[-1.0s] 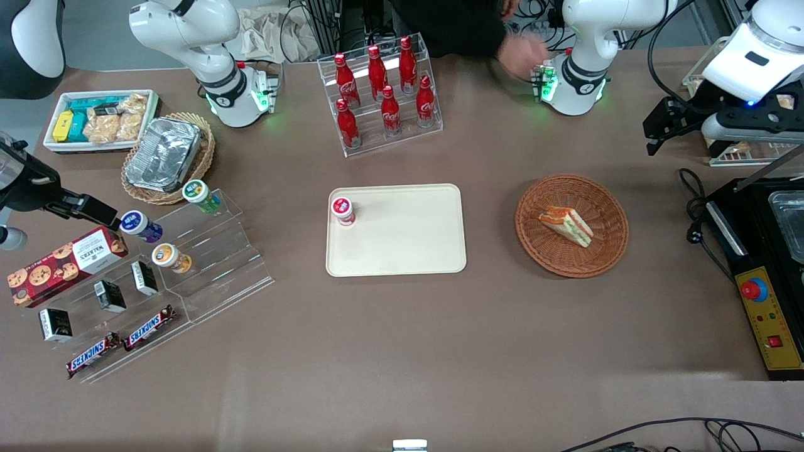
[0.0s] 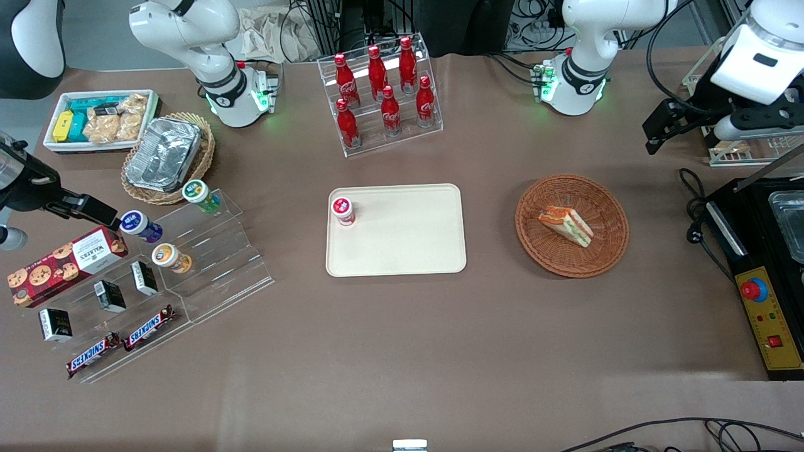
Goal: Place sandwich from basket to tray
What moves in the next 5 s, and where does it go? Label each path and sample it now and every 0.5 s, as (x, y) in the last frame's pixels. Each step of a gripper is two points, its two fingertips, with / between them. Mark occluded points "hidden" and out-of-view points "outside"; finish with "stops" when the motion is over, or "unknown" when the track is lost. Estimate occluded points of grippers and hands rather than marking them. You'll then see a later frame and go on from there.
gripper: (650, 151)/(702, 145) (638, 159)/(680, 140) (612, 190)/(644, 162) (593, 220)/(617, 190) (578, 231)/(595, 201) (571, 235)/(585, 207) (568, 234)/(580, 206) (564, 234)/(576, 207) (560, 235)/(570, 213) (560, 234)/(565, 225) (567, 217)/(572, 212)

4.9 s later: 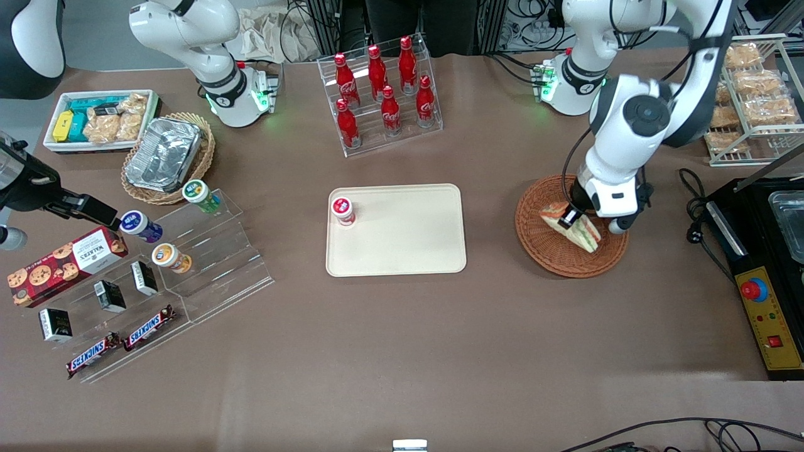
wrapped triangular sandwich: (572, 227) (526, 219) (481, 210) (450, 213) (439, 221) (448, 222) stops
gripper: (566, 225)/(571, 219) (545, 206)/(552, 202) (475, 196)/(484, 195) (430, 201)/(438, 201) (431, 212)/(439, 212) (442, 215)/(450, 215) (428, 218)/(455, 219) (429, 208)/(470, 206) (484, 201)/(533, 200) (574, 172)/(629, 171) (625, 156)/(683, 157)

